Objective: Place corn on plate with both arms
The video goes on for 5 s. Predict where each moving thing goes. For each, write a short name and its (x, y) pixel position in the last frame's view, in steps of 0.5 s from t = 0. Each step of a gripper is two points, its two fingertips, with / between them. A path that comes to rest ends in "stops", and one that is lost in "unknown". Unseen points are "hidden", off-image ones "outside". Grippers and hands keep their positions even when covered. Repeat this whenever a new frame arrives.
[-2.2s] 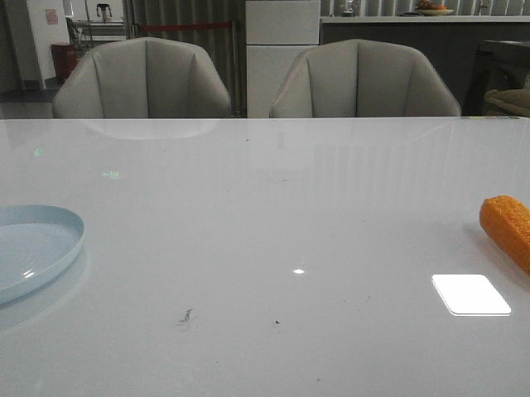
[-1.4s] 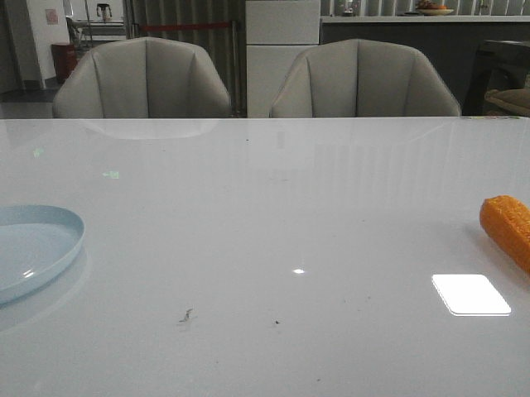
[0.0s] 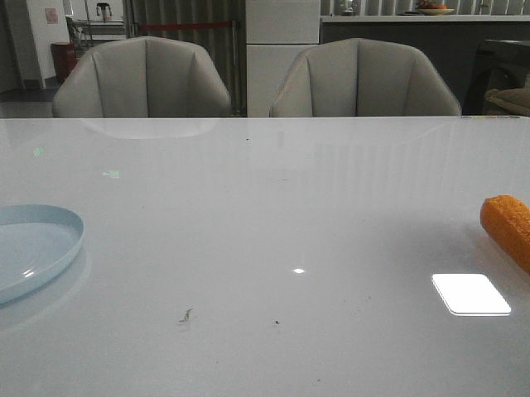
light blue plate: (33, 251) (33, 251) (33, 251) (33, 251) (33, 251) (33, 251) (32, 250) (84, 227) (164, 204) (227, 224) (251, 236)
robot's left gripper: outside outside outside outside outside outside outside outside (121, 192)/(130, 189) (184, 234)/(193, 231) (174, 232)/(202, 227)

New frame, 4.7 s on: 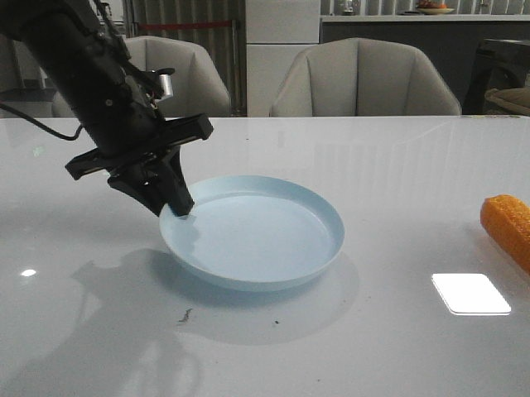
light blue plate: (252, 232) (250, 239) (249, 246) stops
orange corn cob: (510, 232) (510, 232) (510, 232) (510, 232) (510, 232) (510, 232) (510, 232) (510, 232) (510, 232) (511, 232) (409, 137)
robot's left gripper: (185, 231)/(194, 229) (169, 226)/(212, 218) (126, 55)/(168, 51) outside outside outside outside outside outside outside outside
robot's right gripper: outside outside outside outside outside outside (492, 177)/outside (483, 222)/outside (483, 243)/outside (490, 249)/outside (395, 149)/(435, 150)

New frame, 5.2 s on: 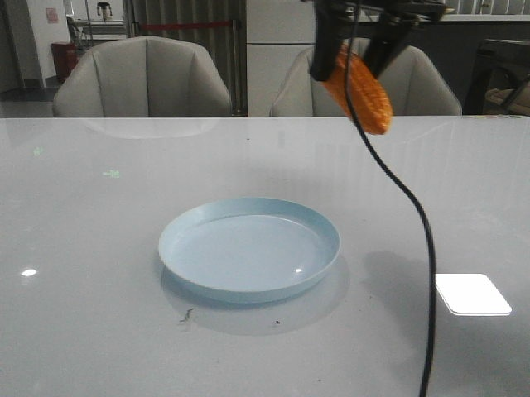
orange corn cob: (357, 88) (314, 147) (271, 205) (252, 230) stops
robot's right gripper: (320, 91)/(358, 95) (217, 178)/(258, 179) (217, 206)/(260, 204) (217, 193)/(264, 191) outside outside outside outside outside outside outside

